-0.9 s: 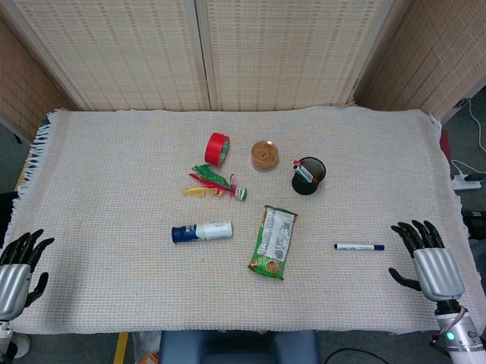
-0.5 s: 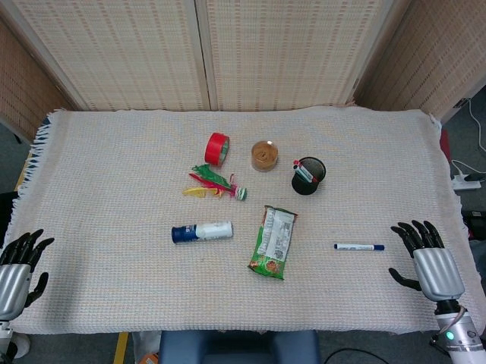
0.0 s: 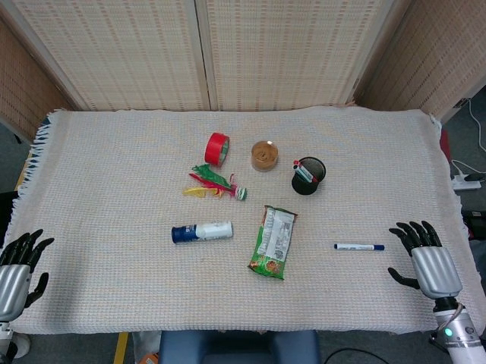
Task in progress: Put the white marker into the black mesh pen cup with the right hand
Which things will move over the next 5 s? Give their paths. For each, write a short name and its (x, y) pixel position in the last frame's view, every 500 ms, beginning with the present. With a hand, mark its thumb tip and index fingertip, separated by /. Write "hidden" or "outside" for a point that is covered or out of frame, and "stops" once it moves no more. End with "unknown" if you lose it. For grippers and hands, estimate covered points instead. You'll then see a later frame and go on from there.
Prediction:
white marker with blue cap: (359, 247) (359, 247) (359, 247) (359, 247) (359, 247) (359, 246) (359, 244) (355, 239) (332, 213) (313, 182) (312, 168)
right hand: (389, 268)/(389, 230) (376, 253)/(369, 220) (348, 258)/(340, 232) (344, 255)/(338, 234) (342, 254)/(338, 237) (342, 249)/(340, 239) (341, 248)/(339, 240) (337, 243)/(336, 235) (310, 216)/(310, 209) (292, 183)/(293, 175) (301, 164)/(299, 157)

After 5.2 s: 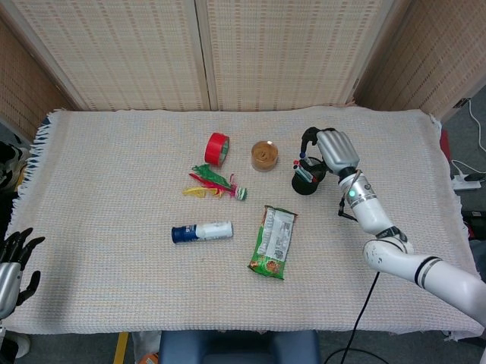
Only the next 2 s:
white marker with blue cap: (313, 165) (316, 173) (315, 175) (313, 168) (312, 165)
right hand: (306, 158)/(302, 152) (320, 173)/(320, 162) (320, 177)/(318, 167) (319, 179)/(309, 153) (352, 212)/(345, 192)

